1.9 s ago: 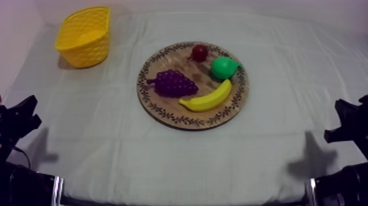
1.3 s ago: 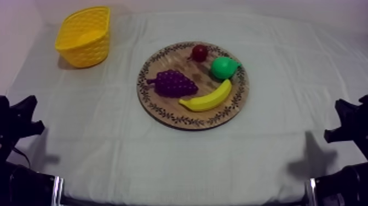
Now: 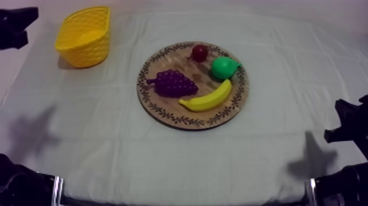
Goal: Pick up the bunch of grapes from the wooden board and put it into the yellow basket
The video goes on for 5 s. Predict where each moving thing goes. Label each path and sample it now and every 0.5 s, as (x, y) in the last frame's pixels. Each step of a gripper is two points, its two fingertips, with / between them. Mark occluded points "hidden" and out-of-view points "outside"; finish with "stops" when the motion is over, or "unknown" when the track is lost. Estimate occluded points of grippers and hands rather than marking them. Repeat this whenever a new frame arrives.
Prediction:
robot's left gripper: (36, 21)/(36, 21) (72, 4)/(72, 4) (108, 6)/(108, 6) (136, 10)/(136, 10) (151, 18)/(151, 18) (165, 27)/(165, 27) (163, 41)/(163, 41) (161, 53)/(161, 54) (149, 46)/(159, 80) (151, 50)/(163, 86) (156, 61)/(166, 95)

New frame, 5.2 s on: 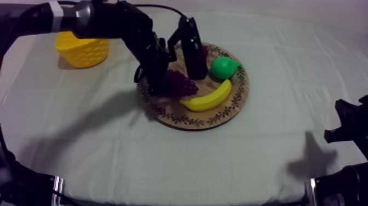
purple bunch of grapes: (174, 84) (175, 85) (175, 85) (175, 82) (177, 79) (178, 79) (156, 61) (122, 29) (109, 32) (96, 35) (88, 39)
robot's left gripper: (158, 65)/(169, 97) (162, 69)/(173, 99) (164, 69)/(174, 99) (165, 71)/(174, 96) (167, 71)/(175, 94) (170, 67)/(180, 94) (150, 56)/(165, 87) (75, 28)/(97, 44) (43, 30)/(66, 34) (58, 8)/(81, 9) (63, 21)/(84, 21)

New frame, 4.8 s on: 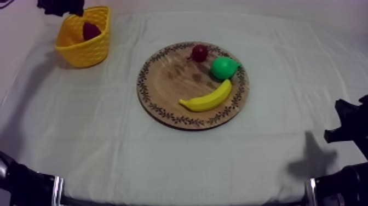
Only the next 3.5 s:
robot's left gripper: (62, 17)/(84, 17) (63, 23)/(83, 24) (52, 50)/(60, 50) (45, 101)/(46, 101) (45, 116)/(45, 116) (38, 102)/(38, 102) (33, 100)/(33, 100) unknown

